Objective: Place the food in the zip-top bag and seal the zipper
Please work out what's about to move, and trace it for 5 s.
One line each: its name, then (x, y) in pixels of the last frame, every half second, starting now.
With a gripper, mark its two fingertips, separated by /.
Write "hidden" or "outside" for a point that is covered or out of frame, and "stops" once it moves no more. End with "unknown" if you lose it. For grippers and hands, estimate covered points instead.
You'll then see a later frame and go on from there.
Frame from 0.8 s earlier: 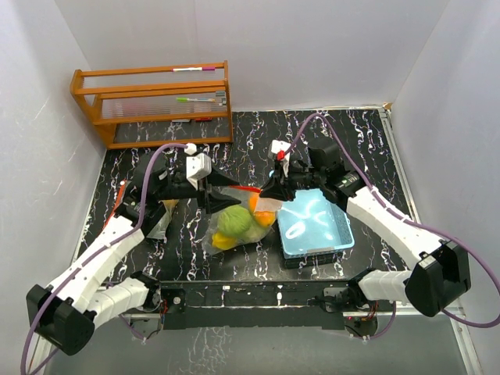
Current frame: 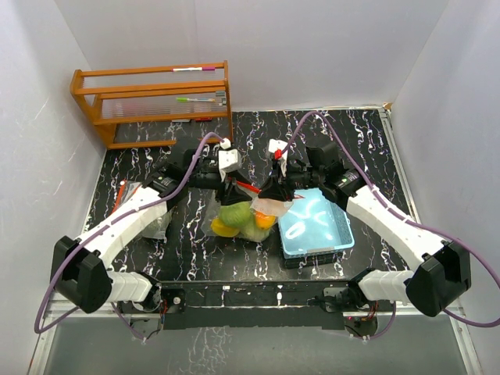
clear zip-top bag of food with red zipper: (245, 213) (248, 214) (248, 214) (248, 214) (248, 214) (248, 214) (248, 215) (246, 213) (241, 210) (237, 206) (230, 200)
robot's left gripper: (251, 185)/(252, 198) (254, 194)/(254, 195) (253, 196)/(253, 197) (253, 196)/(253, 197) (253, 196)/(253, 197) (253, 195)/(253, 196) (253, 193)/(253, 195) (248, 190)/(248, 191) (242, 184)/(242, 185) (238, 180)/(238, 181) (233, 173)/(234, 174)
robot's right gripper: (258, 194)/(258, 191) (258, 196)/(261, 184) (259, 191)/(263, 172) (259, 198)/(262, 182) (257, 197)/(259, 188) (257, 193)/(257, 190) (259, 192)/(261, 189) (265, 192)/(267, 189) (274, 193)/(276, 191) (278, 195)/(280, 192) (275, 195)/(297, 177)

